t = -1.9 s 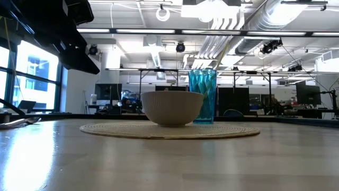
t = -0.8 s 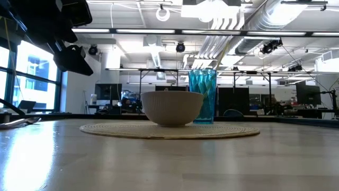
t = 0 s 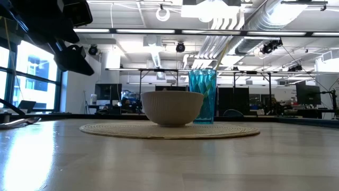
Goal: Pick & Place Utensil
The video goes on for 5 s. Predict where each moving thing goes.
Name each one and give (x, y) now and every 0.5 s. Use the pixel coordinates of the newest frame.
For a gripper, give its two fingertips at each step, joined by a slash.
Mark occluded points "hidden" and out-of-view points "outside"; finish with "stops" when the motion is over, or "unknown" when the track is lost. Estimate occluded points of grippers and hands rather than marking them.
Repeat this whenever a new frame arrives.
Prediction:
metal fork: hidden hidden hidden hidden hidden hidden (263, 67) (216, 78) (186, 88) (180, 87) (170, 68)
ribbed white bowl: (172, 108) (172, 108) (172, 108) (172, 108) (172, 108) (172, 108) (172, 108) (172, 108) (169, 108) (163, 108) (161, 109)
round woven placemat: (169, 129) (169, 129) (169, 129) (169, 129) (169, 129) (169, 129) (169, 129) (169, 129) (165, 129) (159, 128) (159, 128)
robot's left gripper: (92, 73)/(78, 42) (94, 73)/(81, 43) (92, 73)/(79, 42) (92, 73)/(79, 42) (92, 73)/(79, 42) (92, 73)/(79, 42) (68, 69)/(38, 23) (75, 64)/(56, 28) (75, 63)/(56, 28) (76, 64)/(57, 28) (102, 55)/(100, 34)
robot's right gripper: outside outside outside outside outside outside (216, 58)/(217, 58) (181, 76)/(181, 76) (175, 89)/(176, 90) (168, 88)/(169, 88) (167, 61)/(168, 61)

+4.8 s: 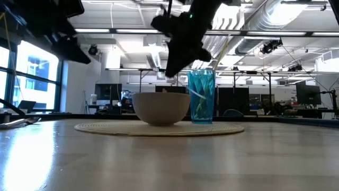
metal fork: (175, 78) (162, 53) (152, 34) (153, 34) (153, 35) (153, 34) (135, 29) (115, 20) (113, 9) (114, 3) (124, 1)
robot's left gripper: (90, 61)/(77, 34) (113, 39)/(113, 18) (132, 22)/(140, 12) (138, 17)/(145, 8) (140, 13)/(140, 12) (138, 11)/(139, 11) (117, 12)/(117, 12) (112, 18)/(112, 18) (119, 10)/(119, 10) (118, 6)/(118, 5) (116, 24)/(114, 9)
robot's right gripper: (167, 77)/(167, 78) (162, 46)/(162, 46) (144, 27)/(145, 27) (148, 29)/(148, 29) (149, 30)/(149, 30) (147, 29)/(148, 29) (141, 2)/outside (126, 17)/outside outside outside outside

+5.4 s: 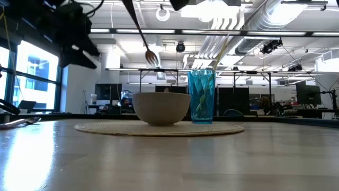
metal fork: (141, 32) (143, 66) (152, 84) (154, 89) stops
robot's left gripper: (96, 66)/(99, 55) (92, 92)/(95, 82) (92, 92)/(95, 82) (92, 92)/(95, 82) (92, 92)/(94, 82) (92, 92)/(94, 81) (62, 77)/(59, 59) (17, 96)/outside (19, 114)/outside (20, 123)/outside (28, 122)/outside
robot's right gripper: outside (129, 34)/(129, 34) (140, 55)/(140, 55) (141, 61)/(142, 61) (140, 61)/(142, 59) (141, 47)/(143, 45) outside outside (160, 1)/outside (162, 11)/(164, 10) (163, 15)/(165, 14)

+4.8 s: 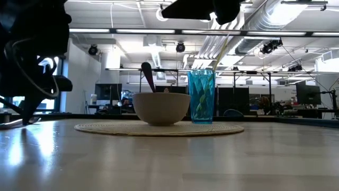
spoon with lavender handle: (17, 123) (19, 124) (24, 124) (37, 124) (46, 125) (46, 126) (46, 126) (46, 126) (56, 105) (100, 69) (156, 65)
robot's left gripper: (23, 124)/outside (21, 127)/outside (22, 129)/(14, 129) (43, 113)/(35, 113) (82, 67)/(82, 67) (57, 104)/(43, 104) (66, 125)/(48, 127) (60, 131)/(50, 133) (60, 121)/(54, 122) (115, 59)/(112, 58) (169, 62)/(168, 61)
robot's right gripper: (163, 13)/(164, 12) (164, 18)/(166, 17) (168, 9)/(169, 9) outside (225, 5)/(224, 6) (222, 7)/(221, 9) (219, 10)/(219, 11) (219, 9)/(218, 11) outside outside outside

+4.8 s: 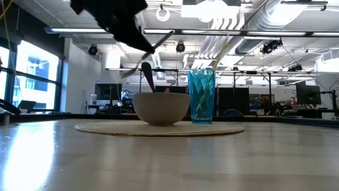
spoon with lavender handle: (148, 54) (169, 82) (174, 93) (177, 100) stops
robot's left gripper: (154, 52)/(153, 51) (179, 81)/(178, 80) (177, 94)/(176, 94) (177, 105)/(176, 105) (179, 89)/(179, 89) (162, 59)/(161, 55) (130, 31)/(129, 28) (101, 14)/(100, 11) (88, 25)/(87, 22) (85, 38)/(84, 36) (85, 45)/(84, 42)

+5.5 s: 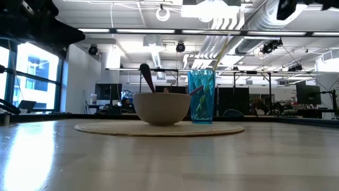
robot's left gripper: (85, 37)/(83, 34) (83, 35)/(81, 33) (85, 41)/(84, 39) (84, 48)/(82, 46) (83, 48)/(83, 48) (85, 48)/(85, 48) (77, 47)/(77, 47) stops
robot's right gripper: outside outside (272, 24)/(272, 24) (271, 44)/(271, 44) stops

